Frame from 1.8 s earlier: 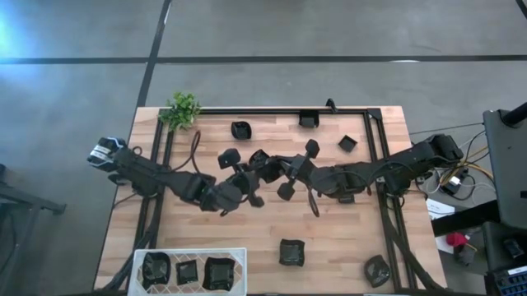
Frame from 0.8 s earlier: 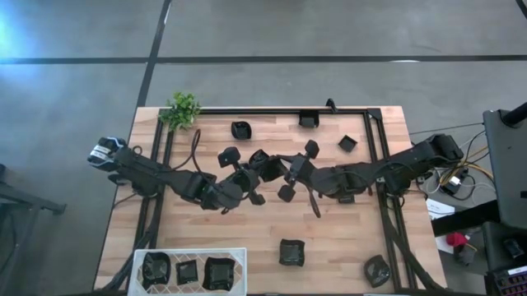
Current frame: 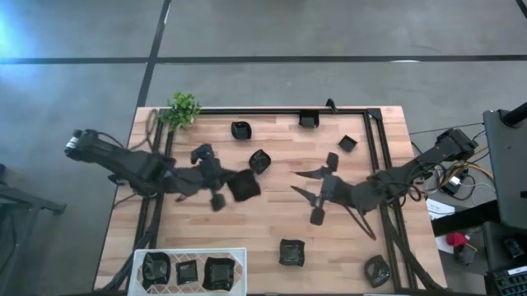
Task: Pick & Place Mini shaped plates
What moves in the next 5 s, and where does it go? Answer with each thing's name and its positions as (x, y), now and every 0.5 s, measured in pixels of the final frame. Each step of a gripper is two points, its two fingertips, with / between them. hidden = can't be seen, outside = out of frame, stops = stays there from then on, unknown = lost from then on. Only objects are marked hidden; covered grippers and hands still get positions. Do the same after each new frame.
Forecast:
black wavy square plate: (244, 186) (226, 229) (219, 259) (221, 268) (221, 272) stops
robot's left gripper: (237, 174)/(237, 174) (222, 217)/(222, 217) (219, 250)/(219, 250) (222, 256)/(222, 256) (221, 258)/(221, 258) (220, 259)/(220, 262) (223, 251)/(222, 256) (235, 206)/(236, 211) (242, 175)/(245, 178) (246, 167)/(250, 169) (241, 163)/(245, 164)

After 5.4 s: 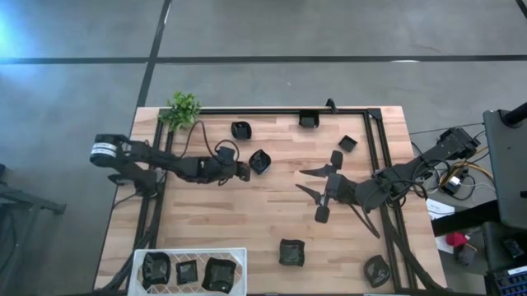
black rounded dish: (259, 161) (259, 161) (260, 161) (261, 162) (262, 166) (249, 169) (233, 171) (214, 189) (191, 206) (174, 217) (170, 230)
robot's left gripper: (243, 162)/(246, 163) (246, 164)/(250, 165) (248, 164)/(251, 165) (250, 163)/(253, 164) (251, 163)/(251, 163) (248, 159)/(248, 159) (225, 160)/(225, 160) (208, 178)/(208, 178) (194, 191)/(194, 191) (181, 205)/(181, 205) (180, 216)/(180, 216)

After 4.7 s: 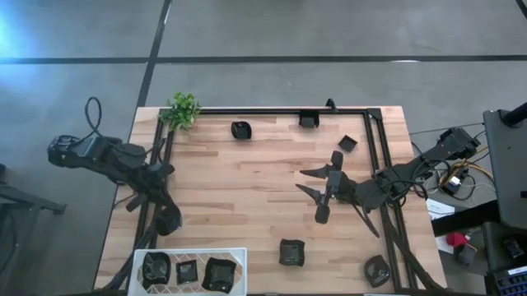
black rounded dish: (168, 220) (171, 236) (165, 255) (154, 270) stops
robot's left gripper: (179, 209)/(179, 209) (180, 223)/(180, 223) (170, 241)/(170, 241) (161, 256)/(161, 256) (160, 256)/(160, 256) (162, 255)/(160, 257) (164, 253)/(163, 256) (189, 228)/(189, 232) (202, 194)/(202, 198) (202, 187)/(203, 190) (202, 183)/(203, 187)
robot's right gripper: (296, 184)/(300, 173) (296, 184)/(300, 172) (296, 184)/(300, 173) (296, 184)/(299, 173) (296, 184)/(299, 173) (296, 184)/(299, 173) (296, 184)/(299, 173) (296, 185)/(300, 173) (307, 180)/(311, 170) (324, 174)/(330, 167) (332, 184)/(340, 180)

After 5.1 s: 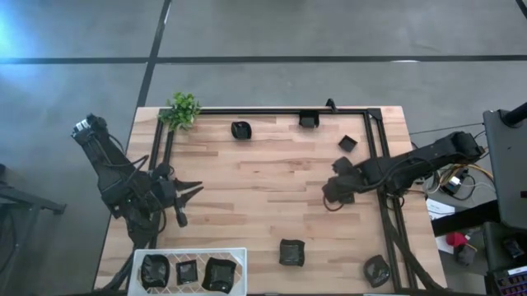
small black square dish: (346, 196) (346, 196) (346, 196) (346, 195) (340, 191) (329, 184) (319, 177) (306, 167) (296, 165) (292, 169) (278, 179)
robot's left gripper: (202, 183)/(203, 187) (202, 184)/(203, 187) (202, 185)/(203, 189) (202, 183)/(203, 187) (202, 182)/(203, 186) (202, 183)/(203, 187) (203, 187)/(204, 190) (204, 186)/(205, 190) (215, 177)/(218, 186) (243, 181)/(244, 189) (257, 186)/(258, 193)
robot's right gripper: (334, 185)/(342, 180) (336, 194)/(343, 191) (334, 196)/(341, 193) (336, 196)/(343, 193) (339, 195)/(340, 194) (330, 194)/(330, 194) (316, 180)/(316, 180) (302, 173)/(302, 173) (299, 172)/(298, 172) (295, 176)/(295, 176) (283, 187)/(283, 187)

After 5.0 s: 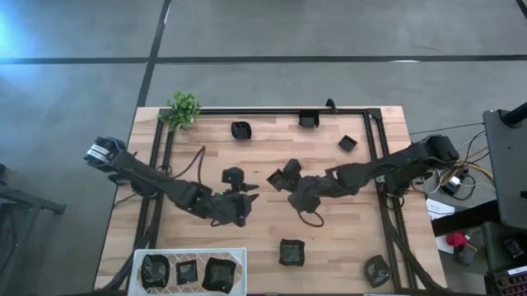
small black square dish: (278, 179) (265, 186) (264, 186) (263, 187) (263, 187) (256, 184) (238, 186) (212, 211) (189, 246) (182, 257) (185, 267)
robot's left gripper: (257, 186)/(258, 193) (259, 190)/(259, 197) (260, 188)/(259, 195) (260, 192)/(260, 192) (260, 192)/(260, 192) (256, 191)/(256, 191) (237, 193)/(237, 193) (210, 218)/(210, 218) (179, 256)/(179, 256) (176, 260)/(175, 260) (175, 273)/(175, 273)
robot's right gripper: (283, 187)/(283, 187) (270, 193)/(270, 193) (270, 192)/(270, 192) (270, 192)/(270, 192) (270, 192)/(269, 192) (272, 196)/(269, 192) (275, 191)/(273, 185) (279, 186)/(278, 181) (279, 185)/(278, 180) (278, 192)/(278, 188) (281, 189)/(281, 185)

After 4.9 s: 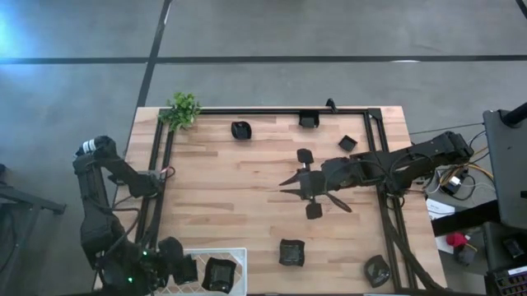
robot's left gripper: (175, 272)/(175, 272) (177, 274)/(177, 274) (179, 272)/(179, 272) (176, 274)/(176, 274) (178, 275)/(176, 276) (189, 258)/(186, 261) (196, 211)/(197, 216) (205, 195)/(206, 200) (206, 189)/(208, 194) (206, 187)/(208, 191) (206, 182)/(208, 186)
robot's right gripper: (280, 190)/(280, 186) (282, 188)/(282, 185) (282, 188)/(282, 185) (282, 188)/(282, 185) (282, 188)/(282, 185) (282, 188)/(282, 185) (292, 187)/(292, 184) (303, 206)/(302, 203) (306, 219)/(305, 217) (303, 224)/(302, 218) (296, 235)/(294, 230)

